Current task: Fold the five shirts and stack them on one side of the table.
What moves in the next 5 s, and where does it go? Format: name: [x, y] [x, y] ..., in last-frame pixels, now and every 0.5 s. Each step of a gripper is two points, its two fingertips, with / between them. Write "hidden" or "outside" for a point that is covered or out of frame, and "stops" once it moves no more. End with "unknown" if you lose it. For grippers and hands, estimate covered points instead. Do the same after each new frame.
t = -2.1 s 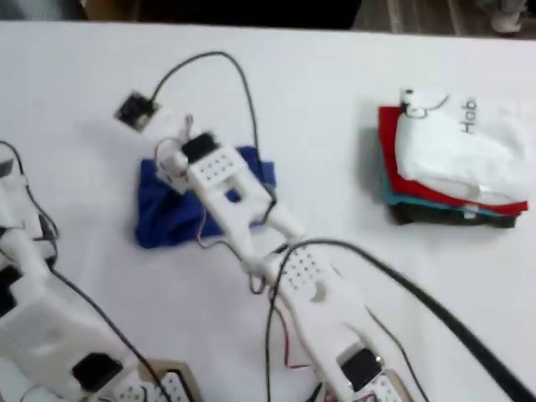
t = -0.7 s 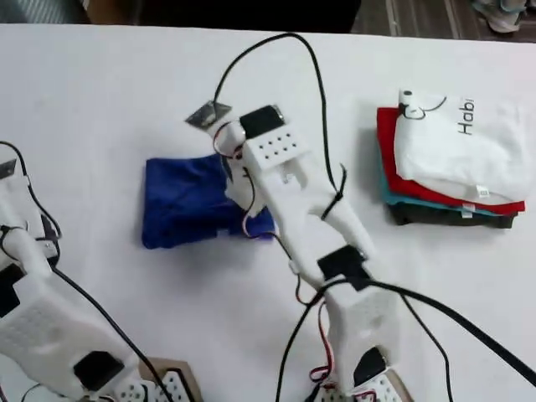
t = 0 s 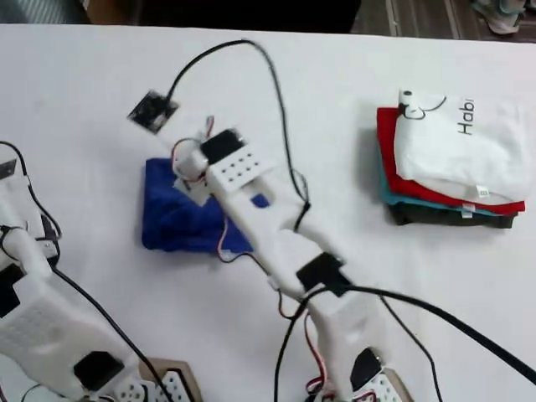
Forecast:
blue shirt: [209, 203] [209, 204] [209, 204] [209, 204] [209, 206] [209, 206] [209, 206] [211, 198] [212, 189] stops
right gripper: [208, 192]/[214, 196] [226, 223]/[232, 227] [238, 234]/[244, 239] [247, 223]/[253, 227] [265, 252]/[271, 256] [272, 159]/[286, 174] [238, 151]/[265, 178] [238, 141]/[264, 170] [238, 132]/[263, 161] [245, 141]/[266, 169] [254, 154]/[269, 182]

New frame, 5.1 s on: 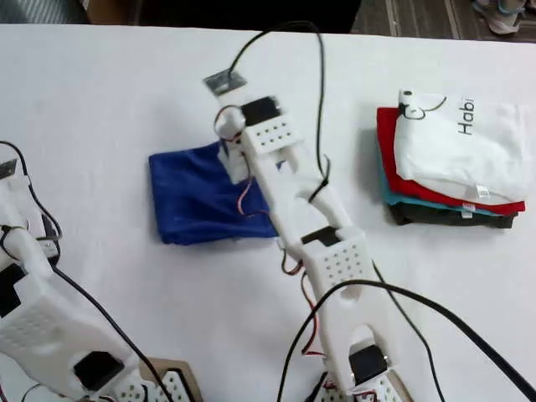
blue shirt: [215, 192] [216, 192] [218, 194] [221, 196] [259, 182] [347, 143] [398, 108] [403, 89] [420, 92] [442, 105] [467, 115]
right gripper: [255, 157]/[270, 184] [262, 164]/[271, 188] [267, 175]/[273, 189] [270, 180]/[274, 188] [303, 170]/[308, 176] [382, 144]/[388, 150] [432, 120]/[438, 126] [444, 106]/[449, 112] [461, 106]/[467, 112] [477, 115]/[483, 121] [497, 126]/[503, 132]

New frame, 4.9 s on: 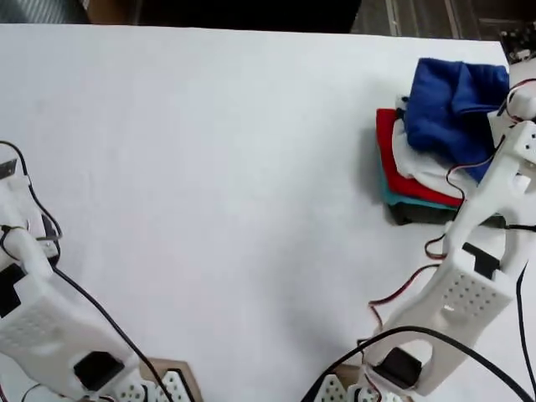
blue shirt: [466, 114] [470, 120] [477, 122] [467, 116] [469, 115] [475, 119] [482, 116] [484, 117] [481, 121] stops
right gripper: [497, 125]/[503, 131] [497, 131]/[503, 137] [510, 118]/[516, 124] [463, 100]/[469, 106] [490, 101]/[496, 107] [512, 111]/[518, 117] [520, 114]/[525, 120] [518, 120]/[519, 129] [522, 115]/[517, 132] [507, 103]/[501, 127] [468, 94]/[462, 122]

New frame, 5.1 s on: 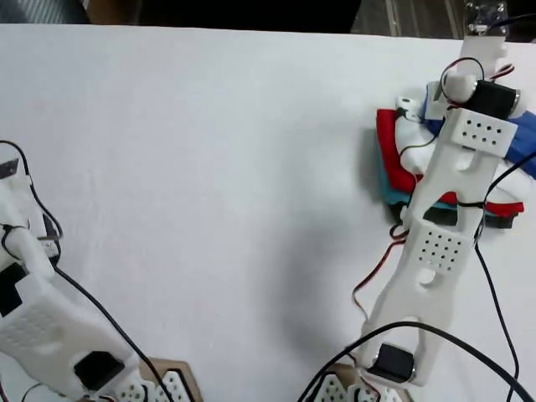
blue shirt: [480, 124] [481, 123] [483, 123] [484, 122] [496, 119] [492, 124] [479, 137] [468, 139] [458, 141] [450, 143] [452, 143]
right gripper: [461, 92]/[455, 121] [463, 95]/[458, 123] [466, 99]/[460, 124] [468, 102]/[463, 126] [484, 104]/[482, 113] [480, 112]/[478, 121] [462, 138]/[460, 148] [462, 132]/[460, 147] [462, 126]/[459, 146] [468, 124]/[464, 147] [502, 135]/[493, 154]

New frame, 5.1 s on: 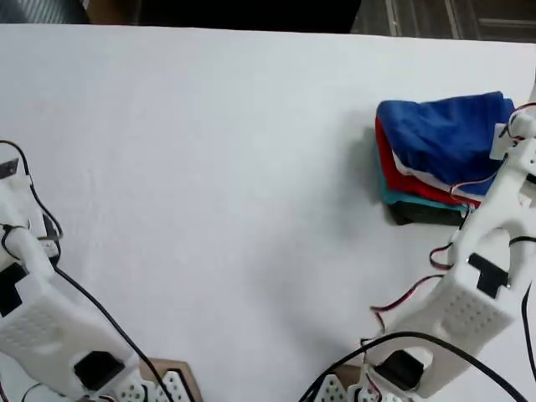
blue shirt: [452, 142] [455, 142] [465, 143] [474, 146] stops
left gripper: [49, 256]/[39, 260] [49, 256]/[39, 260] [49, 256]/[39, 260] [55, 244]/[45, 247] [82, 232]/[72, 234] [127, 251]/[118, 251] [148, 258]/[140, 257] [153, 258]/[145, 256] [158, 257]/[150, 255] stops
right gripper: [509, 137]/[499, 155] [509, 149]/[503, 157] [523, 144]/[516, 152] [525, 137]/[517, 148] [487, 158]/[478, 168] [423, 224]/[415, 229] [397, 253]/[390, 256] [398, 258]/[390, 259] [399, 263]/[390, 263] stops

